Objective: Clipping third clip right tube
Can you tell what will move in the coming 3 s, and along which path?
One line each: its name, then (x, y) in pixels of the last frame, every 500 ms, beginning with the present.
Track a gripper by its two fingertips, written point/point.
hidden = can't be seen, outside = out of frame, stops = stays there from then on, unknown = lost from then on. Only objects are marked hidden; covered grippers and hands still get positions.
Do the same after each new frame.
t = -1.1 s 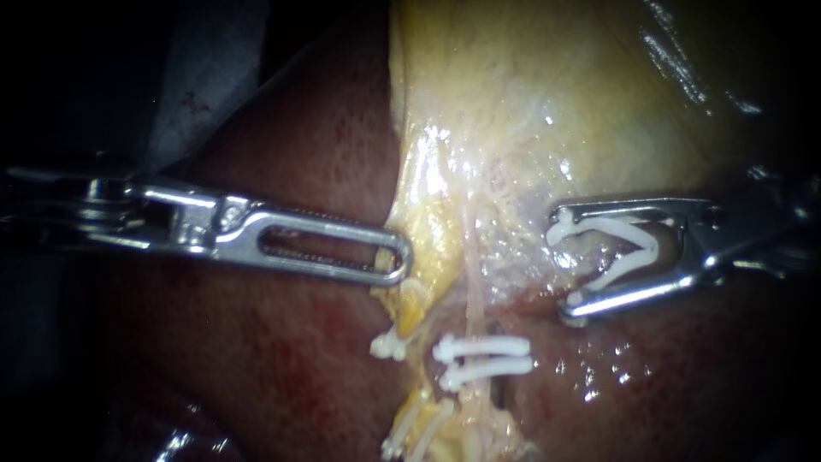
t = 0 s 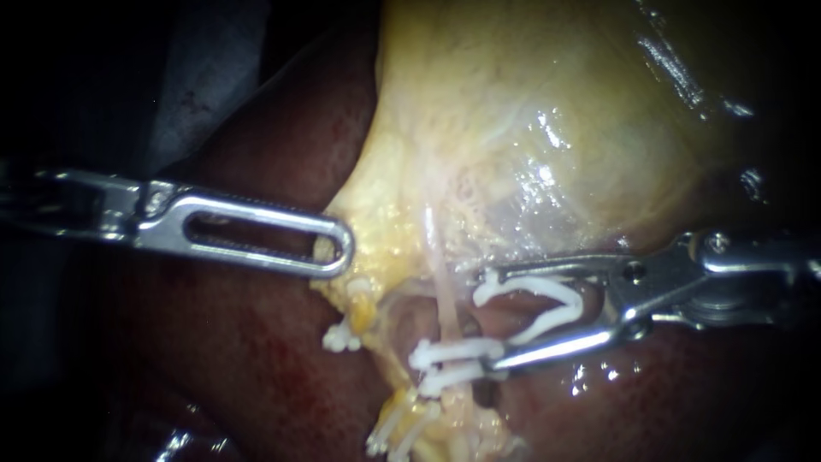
white surgical clip: (531, 307) (513, 302) (473, 305) (441, 303) (438, 295) (435, 286) (432, 280)
thin pink tube: (446, 316) (444, 313) (430, 311) (409, 308) (413, 306) (417, 304) (421, 303)
right gripper: (478, 278)/(493, 366) (462, 268)/(467, 352) (419, 269)/(428, 352) (391, 271)/(398, 345) (390, 269)/(392, 331) (389, 267)/(387, 316) (387, 266)/(382, 304)

